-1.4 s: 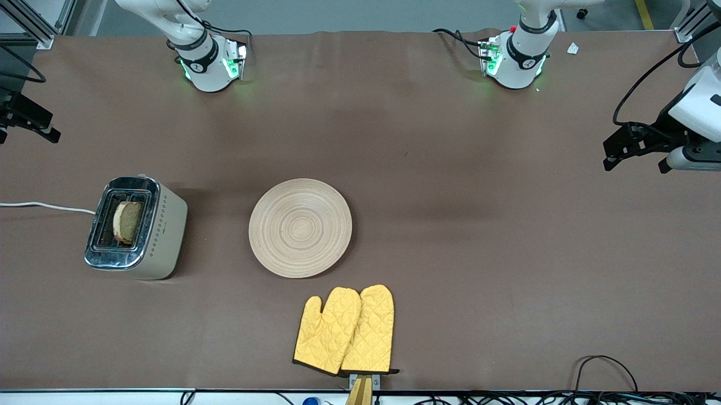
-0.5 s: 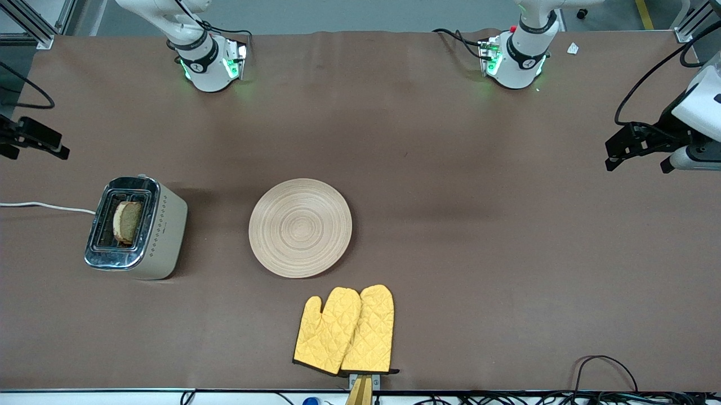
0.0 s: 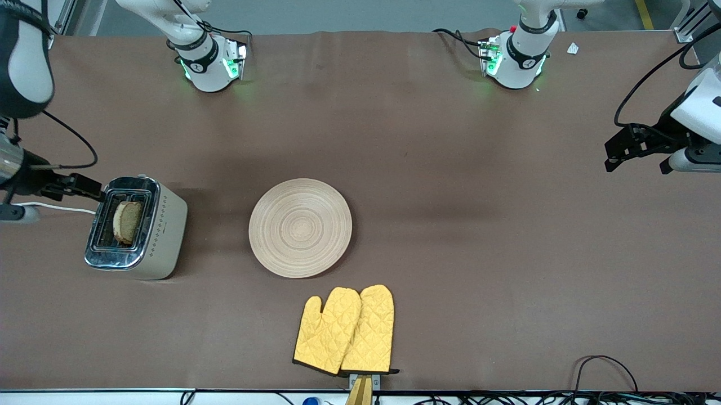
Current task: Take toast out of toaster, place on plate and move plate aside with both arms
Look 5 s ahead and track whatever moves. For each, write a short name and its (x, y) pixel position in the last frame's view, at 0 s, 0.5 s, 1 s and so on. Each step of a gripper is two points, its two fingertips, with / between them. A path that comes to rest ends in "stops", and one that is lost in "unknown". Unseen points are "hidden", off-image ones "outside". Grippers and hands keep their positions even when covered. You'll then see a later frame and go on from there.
slice of toast: (127, 222) (127, 222) (127, 222) (126, 222) (120, 223) (151, 220) (225, 223) (294, 233) (317, 236) (304, 237) (294, 238)
robot's left gripper: (609, 168)/(660, 170) (608, 169)/(659, 171) (608, 169)/(658, 171) (605, 173)/(655, 175) (610, 173)/(660, 175) (616, 174)/(666, 175) (595, 184)/(640, 186) (523, 217)/(552, 218) (458, 239)/(480, 236) (428, 241)/(448, 237) (382, 236)/(402, 232)
robot's right gripper: (63, 197)/(102, 198) (98, 211)/(132, 212) (103, 216)/(132, 217) (113, 219)/(125, 220) (106, 220)/(110, 220) (112, 217)/(117, 217) (210, 214)/(214, 214) (285, 228)/(289, 228) (308, 229)/(312, 230) (284, 235)/(287, 235) (267, 234)/(270, 234)

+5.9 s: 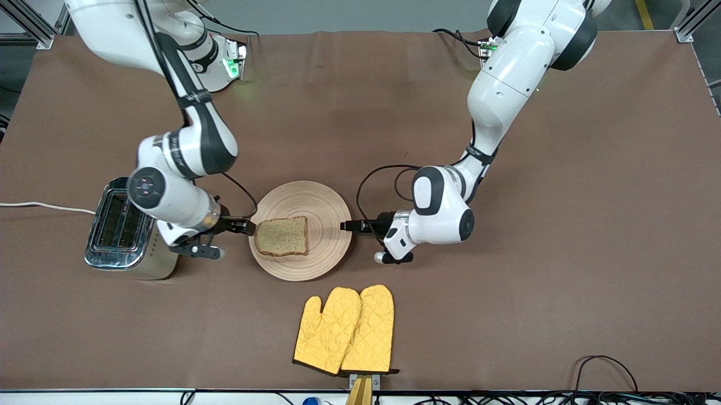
slice of toast: (282, 236) (282, 236) (278, 238) (286, 242) (336, 245) (435, 246) (481, 242) (488, 238) stops
round wooden plate: (300, 231) (300, 231) (296, 232) (306, 236) (358, 241) (458, 241) (503, 239) (509, 235) stops
robot's left gripper: (341, 227)/(362, 227) (329, 223)/(350, 224) (332, 225)/(338, 225) (338, 232)/(341, 232) (399, 242)/(400, 242) (506, 246)/(507, 246) (554, 240)/(554, 241) (550, 236)/(550, 238) (593, 234)/(603, 245) (617, 227)/(650, 241) (612, 187)/(660, 197)
robot's right gripper: (225, 228)/(250, 232) (148, 215)/(179, 223) (68, 178)/(104, 182) (36, 149)/(81, 151) (30, 147)/(79, 149) (7, 145)/(56, 149) outside/(47, 154) stops

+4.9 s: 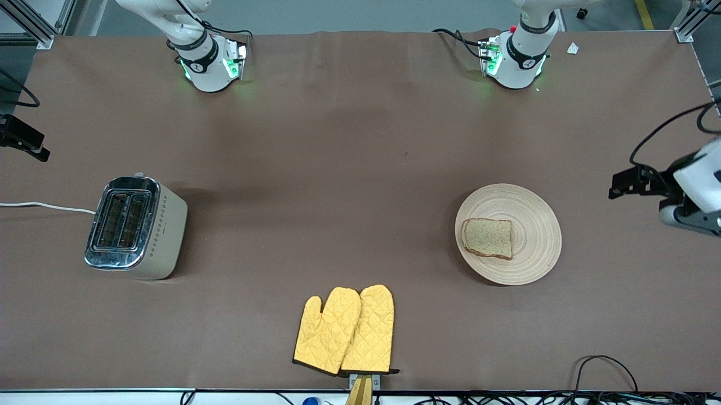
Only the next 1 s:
robot's left gripper: (612, 196)/(658, 207) (600, 171)/(649, 178) (605, 175)/(655, 181)

